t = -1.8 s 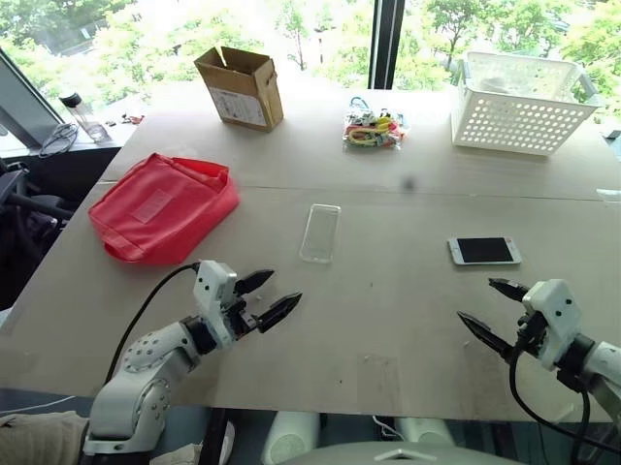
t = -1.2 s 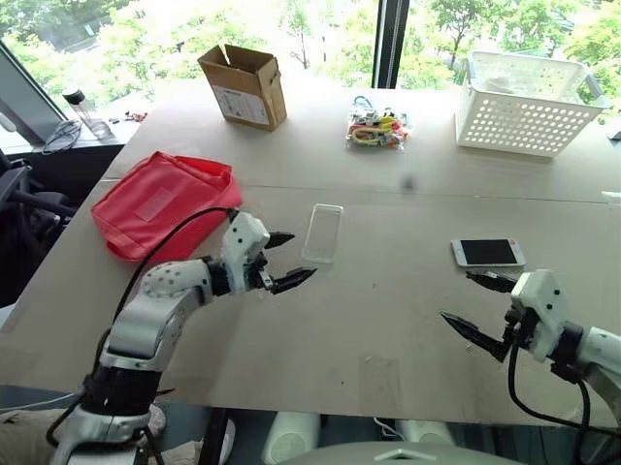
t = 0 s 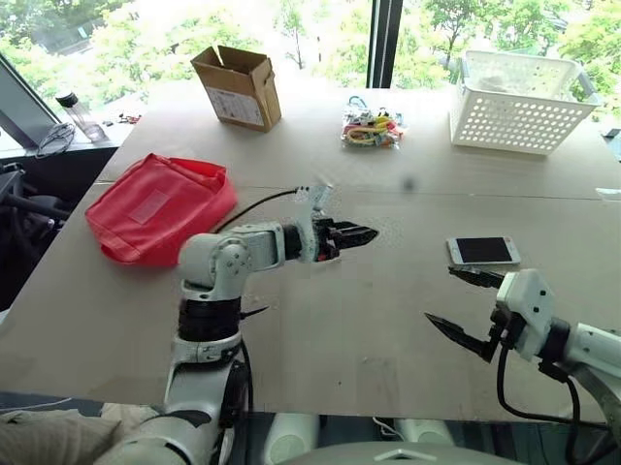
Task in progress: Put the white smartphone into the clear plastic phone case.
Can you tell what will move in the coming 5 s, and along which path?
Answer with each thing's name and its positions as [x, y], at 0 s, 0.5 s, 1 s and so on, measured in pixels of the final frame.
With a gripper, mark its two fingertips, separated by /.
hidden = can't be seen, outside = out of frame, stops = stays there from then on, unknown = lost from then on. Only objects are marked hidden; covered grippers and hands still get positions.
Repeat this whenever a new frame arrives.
clear plastic phone case: [317, 232] [314, 234] [310, 235] [346, 255] [354, 265] stops
white smartphone: [483, 250] [486, 251] [488, 253] [484, 250] [483, 250] [487, 252] [486, 251] [478, 263] [453, 264] [427, 265] [427, 265]
left gripper: [372, 230]/[378, 232] [344, 237]/[349, 241] [316, 244]/[319, 249] [360, 263]/[363, 267] [366, 257]/[370, 293] [339, 238]/[358, 275] [344, 237]/[363, 278] [342, 238]/[358, 282] [344, 237]/[361, 281] [346, 236]/[364, 281] [342, 233]/[360, 278]
right gripper: [448, 269]/[424, 313] [449, 270]/[423, 312] [450, 270]/[421, 311] [449, 260]/[421, 299] [480, 234]/[457, 273] [526, 227]/[497, 256] [508, 203]/[495, 220] [503, 237]/[505, 277] [462, 264]/[466, 308] [421, 291]/[427, 338] [410, 232]/[413, 275]

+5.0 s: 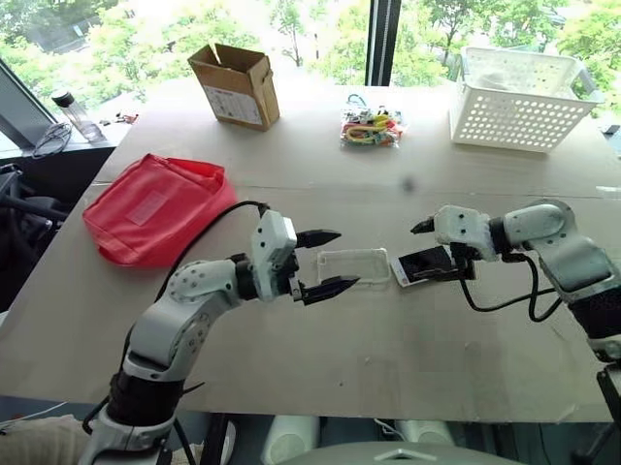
white smartphone: [427, 265] [430, 266] [426, 270] [399, 268] [372, 267] [357, 267] [357, 267] [358, 267] [358, 267] [357, 267] [352, 263]
left gripper: [342, 233]/[360, 278] [326, 249]/[343, 292] [314, 253]/[333, 297] [304, 261]/[324, 304] [293, 270]/[316, 310] [287, 276]/[310, 315] [289, 276]/[312, 316] [288, 278]/[309, 317] [298, 270]/[311, 293] [313, 272]/[317, 279] [315, 270]/[317, 274]
right gripper: [410, 232]/[413, 275] [422, 247]/[434, 286] [421, 256]/[431, 287] [396, 254]/[402, 285] [370, 251]/[373, 284] [356, 251]/[358, 285] [354, 248]/[358, 289] [337, 263]/[338, 280] [356, 259]/[356, 267] [392, 252]/[393, 256] [388, 252]/[389, 257]

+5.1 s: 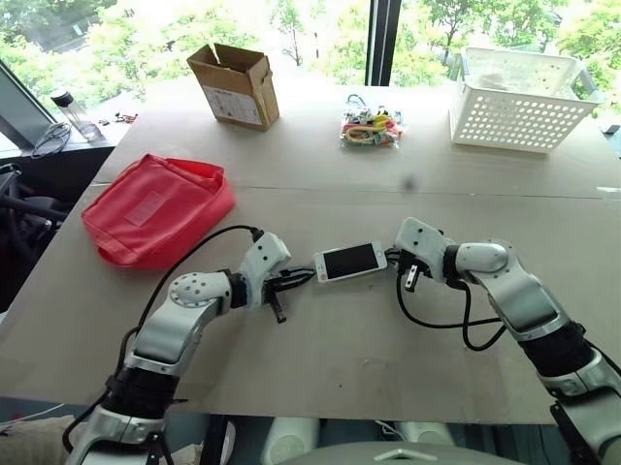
clear plastic phone case: [350, 264] [355, 264] [355, 264] [355, 266] [353, 270] [353, 273] [353, 276] [354, 277] [359, 278] stops
white smartphone: [350, 262] [355, 262] [355, 263] [355, 264] [353, 269] [353, 271] [353, 274] [354, 275] [359, 277] stops
left gripper: [314, 269]/[316, 272] [320, 259]/[321, 263] [332, 248]/[334, 251] [348, 257]/[350, 262] [345, 267]/[347, 272] [346, 268]/[348, 273] [348, 268]/[349, 274] [352, 266]/[352, 271] stops
right gripper: [384, 253]/[386, 258] [395, 258]/[395, 263] [405, 252]/[405, 257] [374, 256]/[374, 261] [373, 260]/[373, 265] [371, 262]/[371, 267] [369, 265]/[369, 269] [369, 270]/[369, 275] [385, 272]/[385, 277] [387, 277]/[388, 281] [386, 279]/[387, 283]

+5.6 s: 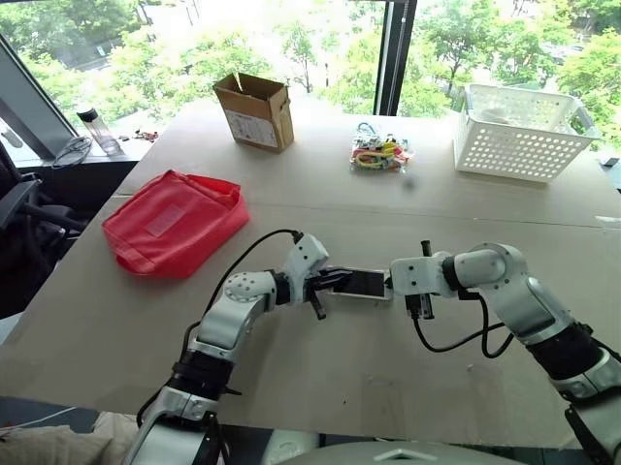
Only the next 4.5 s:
clear plastic phone case: [358, 284] [357, 285] [355, 287] [352, 288] [348, 289] [343, 289] [337, 287] [338, 283] stops
white smartphone: [358, 283] [357, 284] [355, 286] [352, 287] [348, 288] [343, 288] [337, 286] [338, 282] stops
left gripper: [352, 272]/[350, 277] [351, 275]/[349, 280] [349, 278]/[347, 283] [348, 279]/[346, 284] [348, 280]/[344, 285] [348, 281]/[343, 286] [347, 276]/[342, 282] [347, 267]/[344, 273] [336, 274]/[335, 279] [333, 270]/[330, 275]
right gripper: [384, 281]/[385, 285] [383, 282]/[384, 286] [382, 283]/[383, 287] [379, 284]/[380, 288] [374, 283]/[375, 288] [369, 283]/[370, 288] [363, 278]/[364, 283] [365, 272]/[367, 277] [376, 284]/[377, 289] [362, 281]/[364, 286]

